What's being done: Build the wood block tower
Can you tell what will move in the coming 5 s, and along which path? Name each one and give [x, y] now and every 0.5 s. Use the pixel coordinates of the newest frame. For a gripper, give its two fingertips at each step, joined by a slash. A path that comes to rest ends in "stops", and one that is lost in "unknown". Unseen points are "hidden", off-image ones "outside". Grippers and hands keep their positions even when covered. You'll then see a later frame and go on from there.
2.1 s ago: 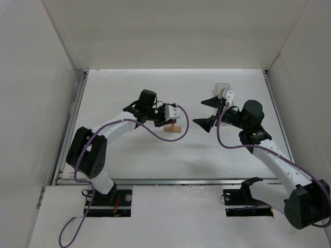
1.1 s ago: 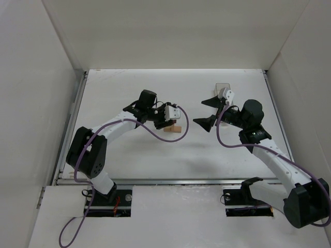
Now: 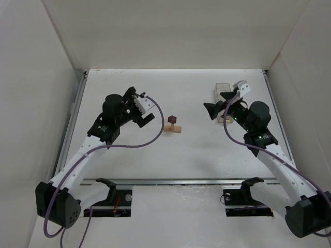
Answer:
robot's left gripper: [139, 96]/[152, 113] [147, 110]/[159, 121] [149, 111]/[161, 121] [152, 109]/[164, 119] [155, 110]/[167, 120] [155, 109]/[167, 119] [156, 109]/[167, 119] [156, 108]/[168, 119] [157, 108]/[168, 119] [156, 108]/[168, 119] [154, 107]/[167, 118]
robot's right gripper: [204, 103]/[219, 93] [206, 98]/[221, 95] [190, 116]/[205, 115] [182, 119]/[197, 119] stops

